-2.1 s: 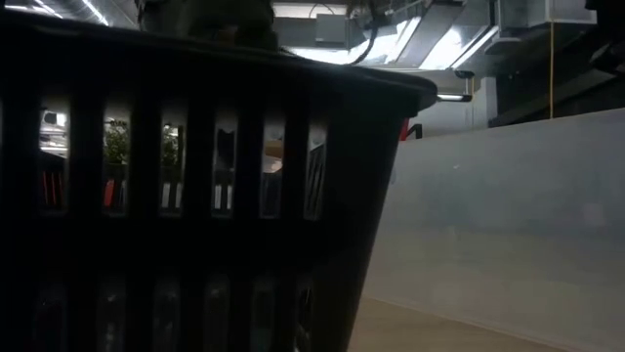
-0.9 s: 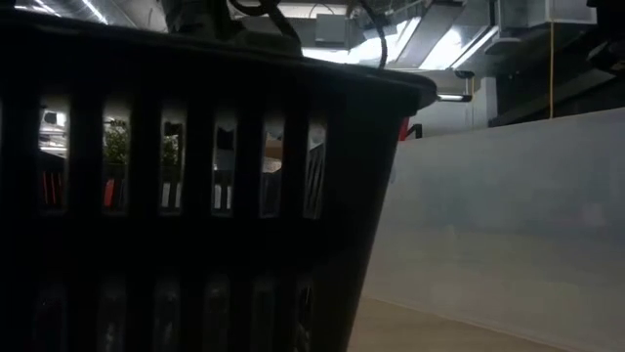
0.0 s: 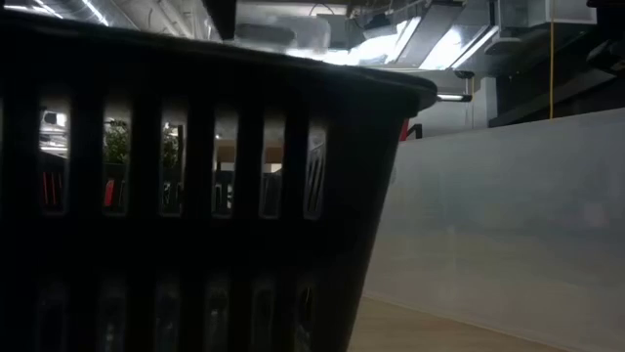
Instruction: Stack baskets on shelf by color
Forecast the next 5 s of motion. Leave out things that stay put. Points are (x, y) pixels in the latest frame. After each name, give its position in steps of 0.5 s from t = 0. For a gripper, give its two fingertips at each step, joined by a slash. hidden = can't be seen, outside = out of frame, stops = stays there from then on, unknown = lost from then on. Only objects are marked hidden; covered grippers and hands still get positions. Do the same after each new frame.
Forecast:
translucent plastic basket: (266, 76) (250, 67) (248, 99) (248, 115) (248, 119) stops
left gripper: (223, 39)/(232, 39) (215, 39)/(223, 39) (202, 81)/(211, 81) (202, 101)/(211, 101) (201, 105)/(211, 105) (199, 106)/(213, 106) (196, 106)/(216, 106) (193, 106)/(219, 106) (197, 90)/(230, 90) (205, 70)/(234, 70) (192, 68)/(221, 68)

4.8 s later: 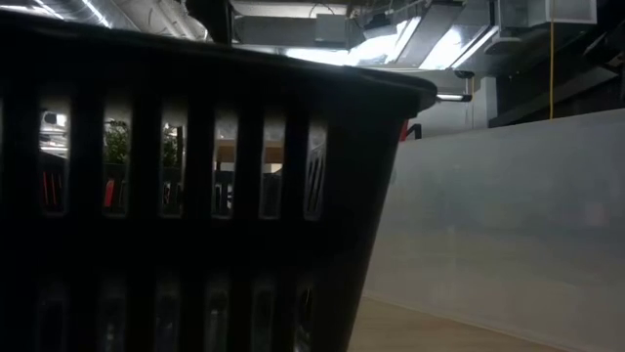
red plastic basket: (76, 192) (76, 192) (76, 192) (76, 192) (76, 192) (85, 192) (108, 194) (146, 196) (166, 198) stops
left gripper: (207, 59)/(232, 59) (169, 83)/(203, 81) (132, 107)/(174, 104) (112, 135)/(161, 131) (145, 154)/(192, 149) (175, 154)/(216, 149) (137, 159)/(186, 161) (137, 141)/(184, 143) (112, 145)/(146, 145) (93, 157)/(120, 156) (95, 140)/(125, 138)

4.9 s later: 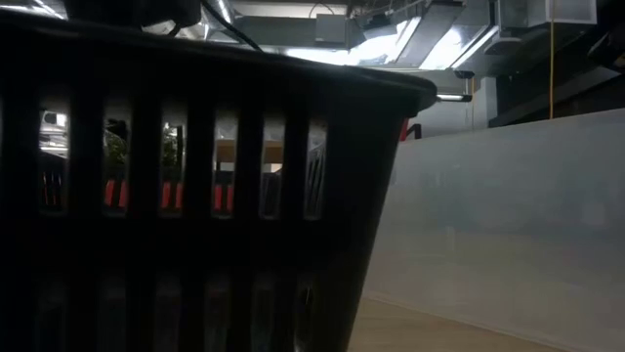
translucent plastic basket: (503, 227) (503, 227) (511, 222) (519, 218) (528, 215) (532, 214) (532, 214) (532, 214) (532, 214) (532, 214) (530, 209)
left gripper: (96, 139)/(125, 137) (94, 145)/(123, 145) (91, 135)/(120, 135) (89, 126)/(117, 126) (88, 119)/(115, 119) (85, 110)/(111, 110) (81, 103)/(105, 103) (78, 99)/(102, 99) stops

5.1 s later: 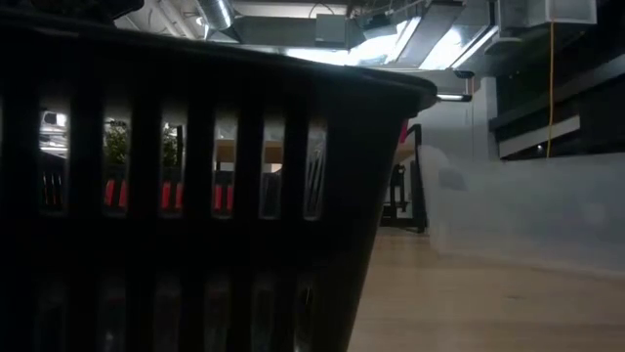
translucent plastic basket: (529, 208) (513, 90) (427, 19) (320, 10) (267, 22) (259, 45) (259, 63) (260, 68) (261, 73) (266, 90) (269, 105)
right gripper: outside outside outside outside (237, 14)/(246, 18) (248, 43)/(257, 47) (257, 66)/(267, 70) (259, 70)/(269, 74) (261, 73)/(271, 77) (257, 72)/(271, 76) (252, 68)/(271, 73)

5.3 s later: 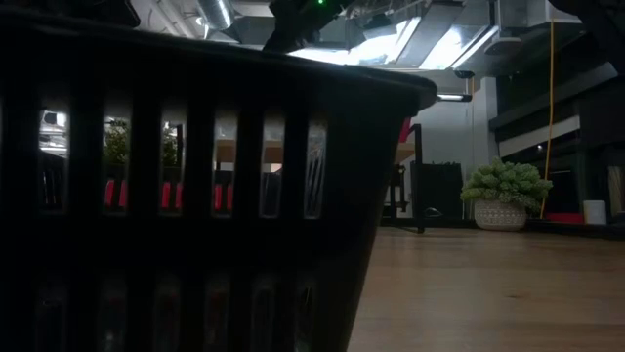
left gripper: (76, 104)/(100, 104) (82, 88)/(107, 88) (189, 6)/(201, 10) (196, 76)/(214, 77) (210, 68)/(226, 68) (227, 41)/(237, 41) (224, 52)/(235, 52) (221, 62)/(232, 62) (220, 66)/(232, 66) (221, 65)/(232, 65) (229, 54)/(239, 54)
right gripper: (249, 65)/(270, 70) (285, 19)/(293, 22) (365, 33)/(377, 35) outside outside (409, 20)/(418, 22) (410, 17)/(419, 19) stops

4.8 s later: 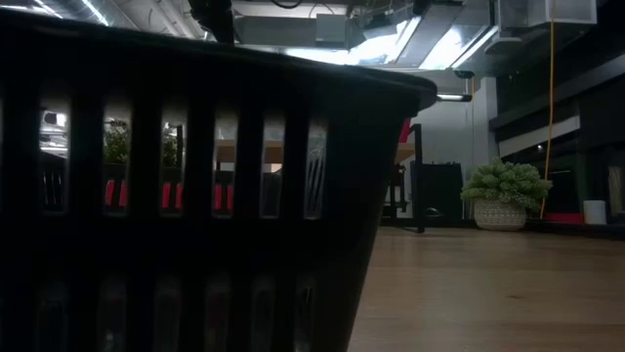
left gripper: (221, 65)/(232, 65) (234, 50)/(243, 50) (232, 58)/(242, 58) (229, 70)/(240, 70) (234, 77)/(246, 77) (223, 101)/(234, 101) (213, 95)/(225, 95) (221, 61)/(231, 61) (197, 30)/(210, 32) (141, 28)/(167, 35) (110, 66)/(136, 70)
right gripper: (412, 14)/(421, 16) (412, 14)/(421, 16) (412, 14)/(421, 16) (412, 14)/(421, 16) (412, 14)/(421, 16) (412, 14)/(421, 16) (412, 14)/(421, 16) (412, 14)/(421, 16) (375, 31)/(387, 33) (334, 85)/(349, 87) (312, 108)/(329, 110)

